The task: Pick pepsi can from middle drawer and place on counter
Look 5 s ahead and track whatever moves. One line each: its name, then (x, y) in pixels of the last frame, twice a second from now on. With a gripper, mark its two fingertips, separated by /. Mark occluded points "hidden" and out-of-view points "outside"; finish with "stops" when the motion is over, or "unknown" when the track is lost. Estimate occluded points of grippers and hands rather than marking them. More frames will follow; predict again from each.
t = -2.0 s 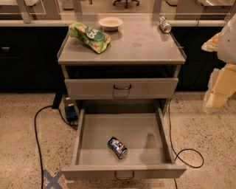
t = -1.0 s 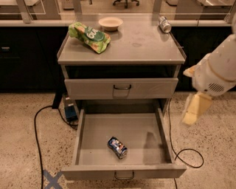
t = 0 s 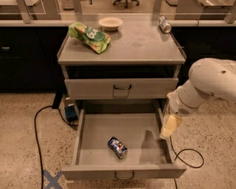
robot gripper: (162, 138)/(167, 96) (152, 144)/(158, 104) (141, 151)/(148, 113) (135, 154)/(144, 118) (129, 156)/(139, 124) (119, 158)/(131, 128) (109, 159)/(122, 131) (107, 159)/(121, 132) (106, 159)/(120, 132) (103, 154)/(121, 130) (103, 152)/(122, 129)

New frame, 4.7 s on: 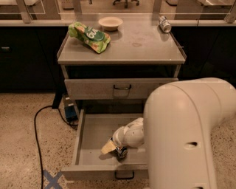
blue pepsi can: (118, 148) (118, 148) (118, 148) (118, 148) (118, 148) (117, 148) (113, 149) (114, 145) (117, 134) (112, 123) (108, 116)
robot gripper: (102, 152)/(121, 129) (104, 152)/(122, 129) (105, 154)/(124, 132) (107, 158)/(126, 135) (110, 161)/(127, 139) (109, 163)/(126, 144) (111, 159)/(121, 147) (112, 156)/(121, 143) (114, 145)/(124, 133) (110, 134)/(121, 122) (105, 128)/(117, 115)

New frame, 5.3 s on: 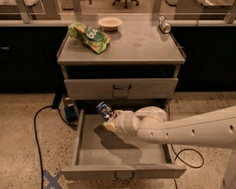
blue pepsi can: (107, 112) (103, 96) (101, 85) (101, 77) (104, 61) (106, 31) (109, 10) (109, 16) (109, 21) (116, 25) (124, 28)
robot gripper: (104, 124)/(116, 111) (99, 108)/(112, 95) (98, 98)/(111, 84) (98, 90)/(111, 76) (100, 75)/(114, 60) (102, 47)/(117, 31) (105, 25)/(120, 10) (106, 30)/(119, 15) (106, 34)/(118, 20) (114, 37)/(125, 23) (121, 40)/(132, 27)

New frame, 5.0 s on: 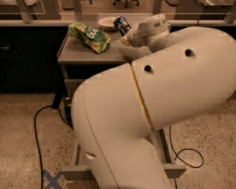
blue pepsi can: (124, 28) (123, 32) (128, 35) (130, 34) (134, 30) (144, 26) (163, 20) (171, 19) (167, 27) (158, 35) (156, 35)
robot gripper: (121, 40)/(132, 27) (122, 43)/(132, 31) (128, 45)/(136, 34) (130, 45)/(139, 32) (134, 42)/(144, 29) (142, 39)/(154, 25) (158, 34)/(173, 22) (165, 33)/(181, 21) (162, 39)/(176, 28) (155, 46)/(167, 36) (152, 46)/(164, 36)

